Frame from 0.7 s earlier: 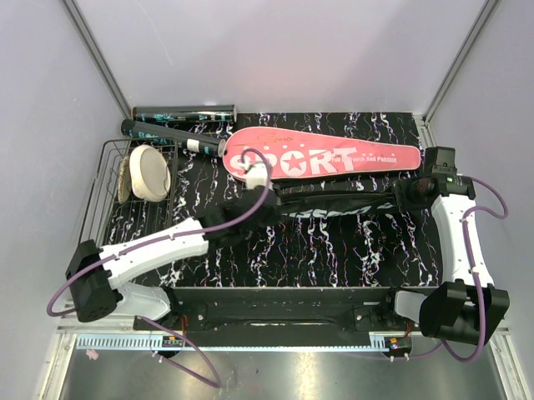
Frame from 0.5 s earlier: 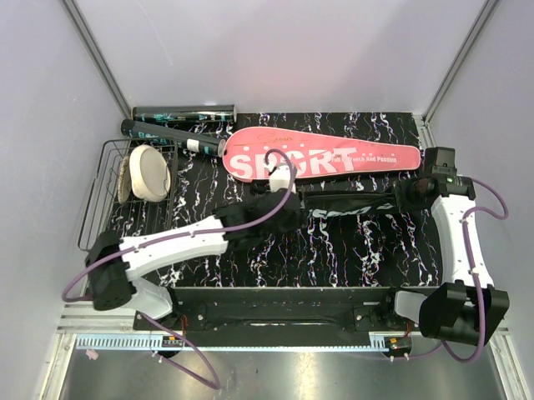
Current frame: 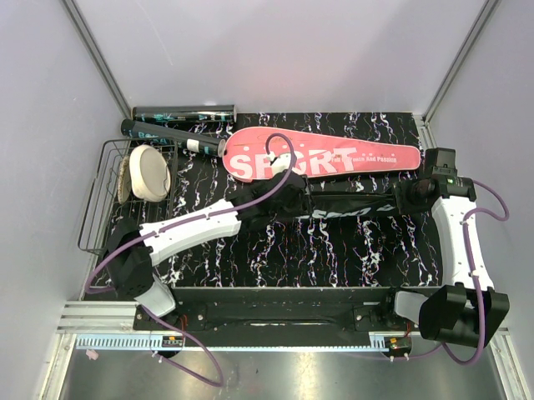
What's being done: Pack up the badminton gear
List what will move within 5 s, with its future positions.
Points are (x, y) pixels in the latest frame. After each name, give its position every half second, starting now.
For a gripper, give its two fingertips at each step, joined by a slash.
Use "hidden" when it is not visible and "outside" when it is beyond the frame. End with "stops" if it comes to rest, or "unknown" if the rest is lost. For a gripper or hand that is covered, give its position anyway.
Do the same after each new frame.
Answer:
robot's left gripper: (297, 205)/(313, 204) (298, 207)/(308, 208) (304, 201)/(312, 202) (298, 198)/(304, 200) (300, 196)/(304, 197) (297, 195)/(297, 195) (263, 193)/(263, 193) (293, 197)/(310, 199) (301, 196)/(312, 197) (302, 193)/(313, 193) (302, 190)/(307, 190)

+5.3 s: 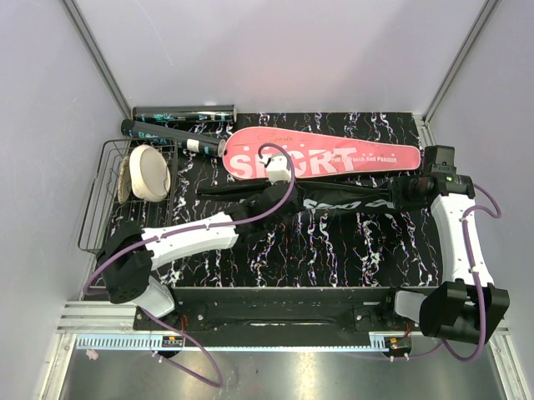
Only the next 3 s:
black Crossway racket bag: (307, 197) (307, 196) (307, 196) (307, 182) (315, 135) (330, 156) (332, 156)
robot's left gripper: (302, 190)/(302, 190) (271, 192)/(271, 192) (205, 203)/(205, 203) (205, 207)/(205, 207) (223, 158)/(223, 158) (200, 169)/(225, 160) (178, 167)/(203, 160)
robot's right gripper: (377, 192)/(377, 192) (379, 192)/(379, 192) (377, 191)/(377, 191) (378, 173)/(378, 173) (383, 114)/(383, 114) (372, 157)/(382, 177) (379, 169)/(402, 183)

